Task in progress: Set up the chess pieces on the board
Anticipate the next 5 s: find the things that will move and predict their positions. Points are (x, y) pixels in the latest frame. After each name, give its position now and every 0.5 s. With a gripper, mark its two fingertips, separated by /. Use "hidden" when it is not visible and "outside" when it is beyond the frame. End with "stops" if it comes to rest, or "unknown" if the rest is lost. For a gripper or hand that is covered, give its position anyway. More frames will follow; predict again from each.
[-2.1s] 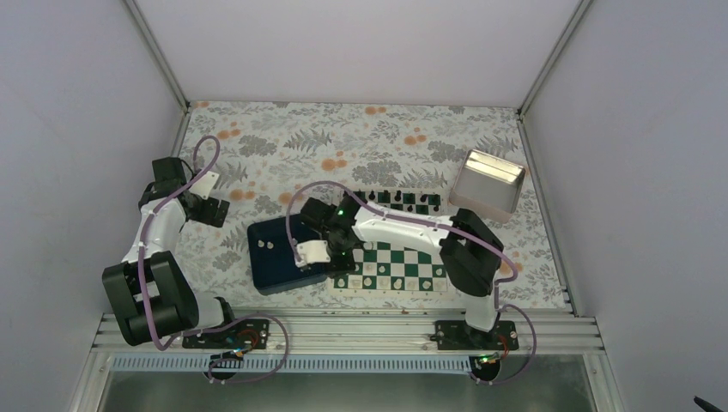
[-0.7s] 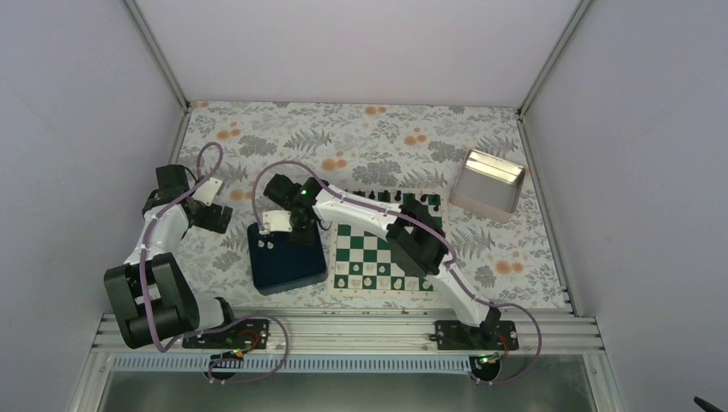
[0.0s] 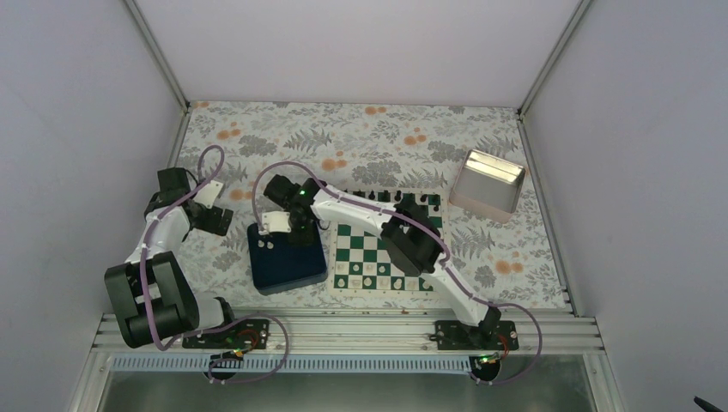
robot's right gripper: (294, 245)/(293, 228) (293, 237)/(292, 235) (308, 227)/(307, 225) (381, 243)/(381, 241) (396, 261)/(396, 259) (394, 265)/(394, 264) (393, 268)/(393, 266) (393, 271)/(394, 265) (375, 244)/(377, 231) (303, 247)/(302, 226) (280, 251)/(277, 227)

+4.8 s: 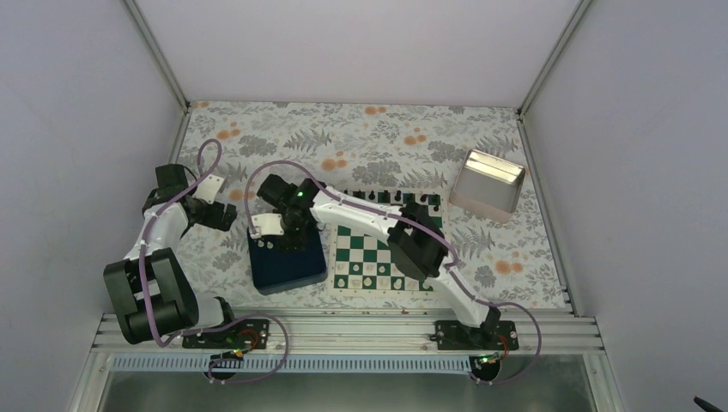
white chess pawn: (270, 245) (270, 245) hidden hidden hidden hidden hidden hidden hidden hidden (411, 269)
robot's right gripper: (284, 252)/(281, 228) (275, 251)/(272, 227) (271, 257)/(268, 234) (270, 251)/(269, 245) (278, 243)/(277, 241) (356, 219)/(357, 217) (401, 245)/(402, 244) (410, 261)/(410, 260) (410, 267)/(411, 265) stops

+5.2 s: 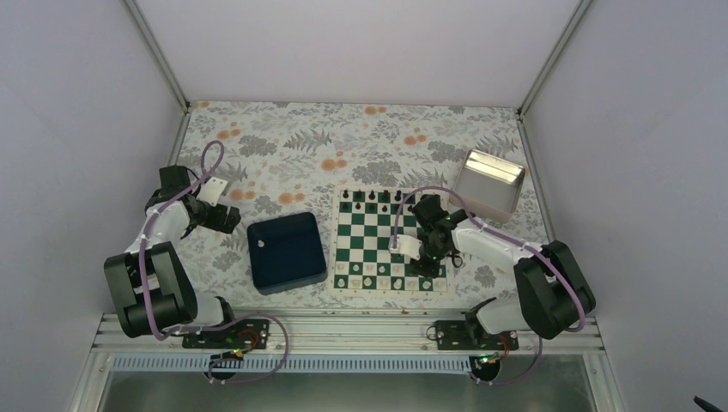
robot's right gripper: (411, 272)/(412, 268) (411, 271)/(412, 267) (394, 246)/(397, 229) (301, 232)/(299, 211) (271, 249)/(268, 228) (265, 255)/(262, 233) (262, 257)/(259, 236) (262, 250)/(260, 243) (265, 246)/(265, 245) (344, 209)/(344, 208) (427, 246)/(427, 245)

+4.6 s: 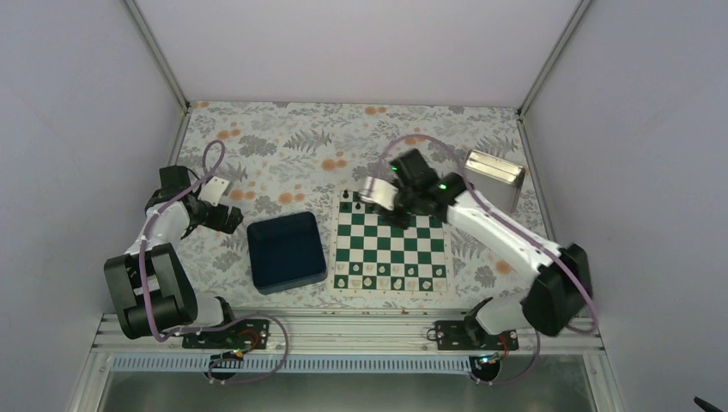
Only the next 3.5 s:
robot's right gripper: (376, 212)/(377, 210) (429, 254)/(430, 253) (425, 262)/(426, 261) (425, 271)/(425, 269) (424, 268)/(425, 266) (424, 271)/(426, 264) (419, 264)/(428, 234) (406, 221)/(427, 194)

